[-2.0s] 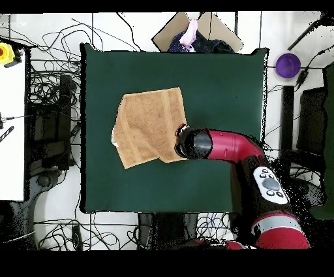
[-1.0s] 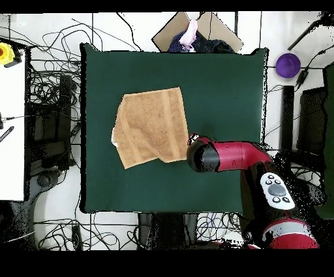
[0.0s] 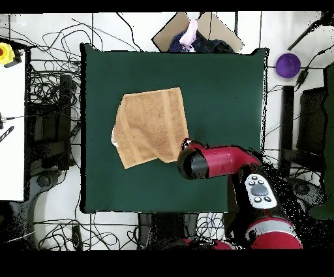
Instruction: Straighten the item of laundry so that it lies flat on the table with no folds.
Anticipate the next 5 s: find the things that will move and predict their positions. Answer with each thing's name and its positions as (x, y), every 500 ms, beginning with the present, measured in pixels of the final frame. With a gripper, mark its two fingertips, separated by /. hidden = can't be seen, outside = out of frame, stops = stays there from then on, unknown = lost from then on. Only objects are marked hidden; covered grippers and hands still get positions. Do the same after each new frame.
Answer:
gripper: (191, 141)/(200, 144) (182, 145)/(191, 147) (178, 147)/(186, 149) (170, 146)/(179, 148) (165, 148)/(174, 149) (172, 150)/(180, 151) (171, 152)/(180, 153) (168, 146)/(177, 148) (173, 146)/(182, 148) (181, 146)/(189, 148) (180, 146)/(189, 149)

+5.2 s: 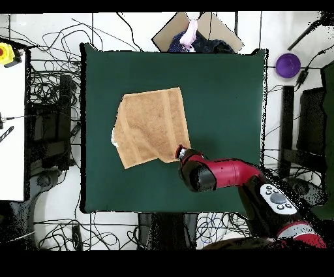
gripper: (180, 146)/(189, 149) (178, 147)/(186, 149) (178, 146)/(186, 149) (178, 146)/(186, 149) (178, 147)/(186, 149) (178, 148)/(187, 150) (181, 146)/(189, 149) (181, 146)/(189, 149) (184, 145)/(191, 148) (196, 148)/(204, 151) (198, 149)/(206, 153)

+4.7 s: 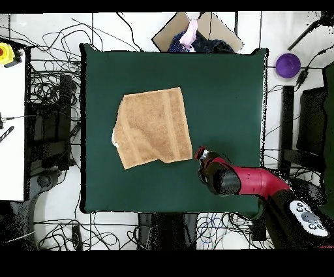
gripper: (200, 148)/(208, 152) (195, 150)/(203, 153) (193, 149)/(202, 152) (196, 148)/(204, 151) (192, 147)/(200, 149) (188, 145)/(197, 146) (182, 148)/(191, 149) (182, 149)/(191, 150) (184, 150)/(192, 151) (183, 150)/(192, 151) (185, 152)/(194, 153)

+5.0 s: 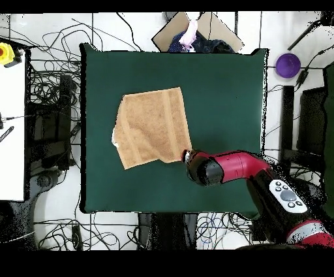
gripper: (185, 152)/(194, 153) (182, 151)/(191, 152) (177, 149)/(186, 149) (178, 149)/(187, 149) (182, 149)/(191, 150) (182, 149)/(191, 150) (182, 149)/(191, 150) (182, 149)/(191, 150) (187, 149)/(190, 149) stops

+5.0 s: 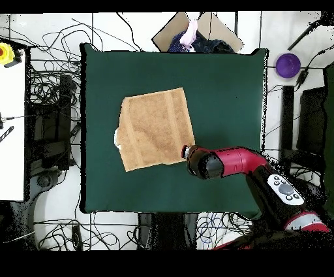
orange towel: (156, 129) (156, 129) (156, 129) (156, 129) (156, 129) (156, 129) (156, 130) (165, 133) (176, 136) (179, 138) (182, 140)
gripper: (189, 149)/(189, 149) (189, 149)/(189, 149) (189, 149)/(189, 149) (189, 149)/(189, 149) (189, 149)/(189, 149) (189, 149)/(189, 149) (189, 149)/(189, 149) (197, 151)/(197, 151) (213, 156)/(213, 156) (213, 161)/(213, 161) (216, 163)/(216, 163)

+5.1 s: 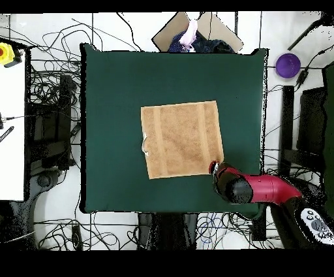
orange towel: (183, 140) (186, 142) (188, 143) stops
gripper: (217, 163)/(217, 163) (221, 165)/(221, 165) (221, 169)/(226, 170) (221, 172)/(230, 174) (221, 171)/(230, 174) (214, 168)/(223, 171) (201, 167)/(210, 168) (190, 168)/(199, 168) (181, 169)/(190, 169) stops

